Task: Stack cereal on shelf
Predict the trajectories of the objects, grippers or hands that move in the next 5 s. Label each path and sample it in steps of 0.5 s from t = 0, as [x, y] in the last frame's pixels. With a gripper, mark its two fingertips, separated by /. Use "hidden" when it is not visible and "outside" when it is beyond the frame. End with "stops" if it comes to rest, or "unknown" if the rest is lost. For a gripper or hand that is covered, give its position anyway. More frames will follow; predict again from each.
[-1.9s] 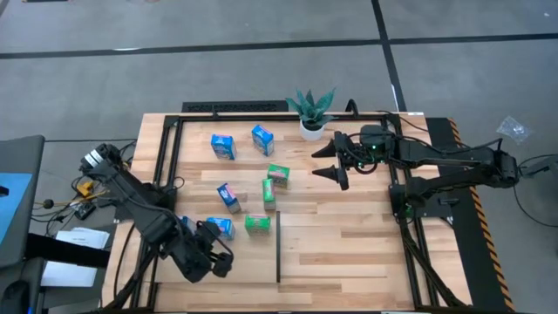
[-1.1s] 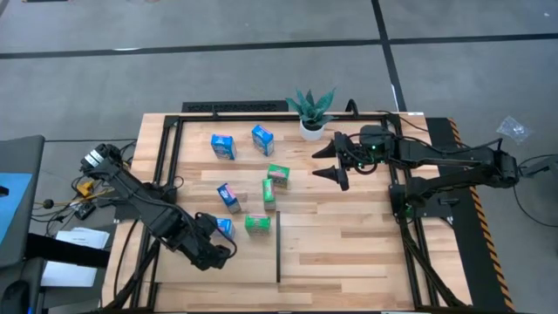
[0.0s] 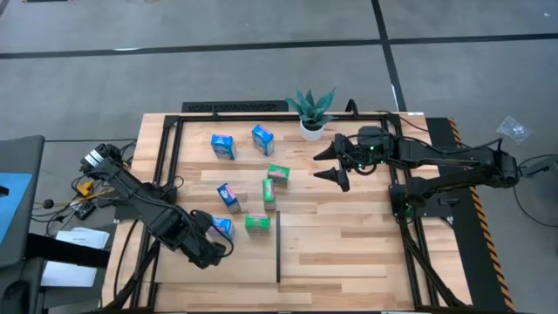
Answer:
robot's left gripper: [194, 247]/[214, 257] [199, 251]/[219, 259] [217, 233]/[234, 239] [220, 190]/[231, 206] [222, 188]/[232, 206] [217, 186]/[228, 204] [224, 184]/[232, 203] [225, 179]/[233, 198] [225, 184]/[232, 203] [225, 179]/[234, 197] [224, 171]/[234, 189]
robot's right gripper: [314, 175]/[314, 159] [314, 175]/[314, 159] [314, 175]/[314, 159] [315, 176]/[315, 161] [315, 176]/[315, 161] [315, 176]/[315, 161] [315, 175]/[316, 160] [315, 175]/[316, 160] [314, 171]/[316, 157] [314, 170]/[316, 156] [310, 158]/[313, 143]

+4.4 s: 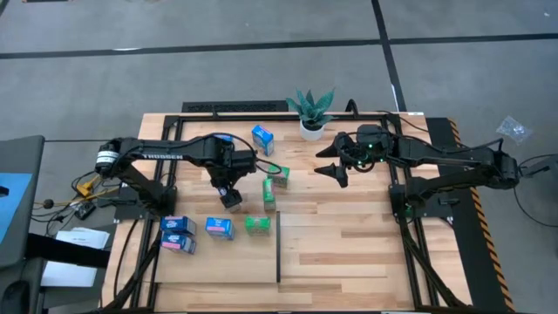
robot's left gripper: [224, 181]/[232, 199] [224, 171]/[234, 189] [232, 172]/[243, 189] [285, 140]/[297, 154] [289, 130]/[302, 143] [289, 133]/[302, 146] [288, 132]/[300, 146] [287, 128]/[300, 142] [288, 131]/[300, 146] stops
robot's right gripper: [314, 170]/[316, 156] [311, 162]/[314, 148] [309, 156]/[311, 141] [316, 146]/[308, 125] [308, 147]/[301, 124] [308, 155]/[301, 130] [311, 149]/[307, 123] [308, 156]/[303, 130] [304, 160]/[300, 132] [304, 160]/[298, 133] [308, 166]/[300, 138]

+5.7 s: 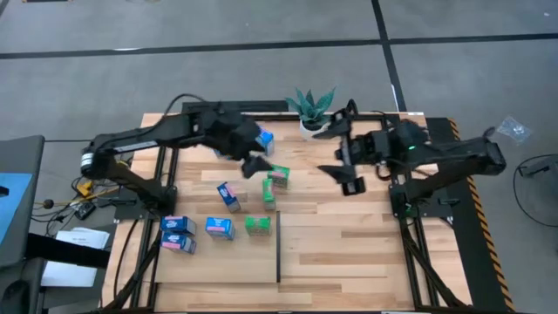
robot's left gripper: [268, 150]/[274, 168] [231, 172]/[235, 198] [223, 176]/[231, 200] [225, 176]/[236, 198] [227, 178]/[236, 200] [228, 180]/[235, 202] [228, 182]/[235, 204] stops
robot's right gripper: [320, 165]/[314, 134] [346, 143]/[346, 116] [336, 151]/[336, 126] [335, 151]/[334, 126] [335, 137]/[336, 114] [332, 129]/[335, 108] stops

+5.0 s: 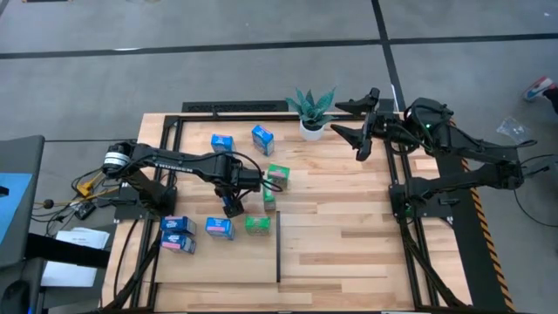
dark blue cereal box with pink label: [229, 198] [229, 198] [230, 196] [232, 194] [233, 192] [217, 235] [195, 266] hidden hidden hidden hidden
robot's left gripper: [226, 184]/[233, 206] [226, 185]/[233, 204] [223, 181]/[230, 199] [213, 179]/[223, 195] [217, 175]/[229, 191] [210, 206]/[222, 221] [171, 254]/[187, 266] [150, 271]/[171, 280] [152, 265]/[174, 272] [160, 270]/[181, 276] [160, 265]/[181, 271]

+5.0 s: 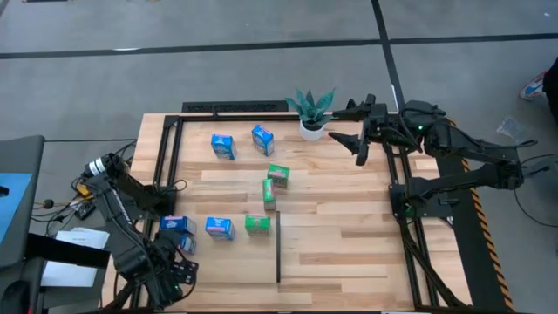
robot's left gripper: [160, 265]/[181, 271] [159, 262]/[181, 268] [161, 265]/[182, 270] [160, 262]/[181, 268] [161, 263]/[182, 268] [160, 262]/[182, 267] [162, 265]/[183, 270] [166, 264]/[187, 271] [163, 263]/[186, 270] [157, 260]/[181, 269] [172, 253]/[196, 261]

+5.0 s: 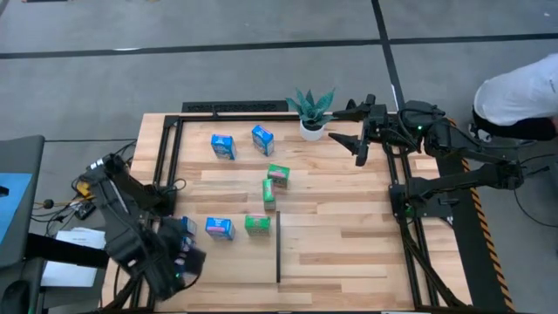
robot's left gripper: [172, 253]/[196, 261] [213, 173]/[234, 185] [211, 125]/[230, 137] [213, 126]/[231, 136] [213, 131]/[231, 140] [214, 128]/[232, 136] [214, 130]/[233, 139] [214, 132]/[232, 140] [214, 132]/[233, 140] [211, 134]/[230, 140] [213, 137]/[231, 144]
robot's right gripper: [329, 134]/[333, 114] [329, 132]/[333, 112] [329, 131]/[334, 111] [327, 127]/[333, 107] [315, 130]/[321, 112] [316, 130]/[322, 111] [316, 129]/[322, 110] stops

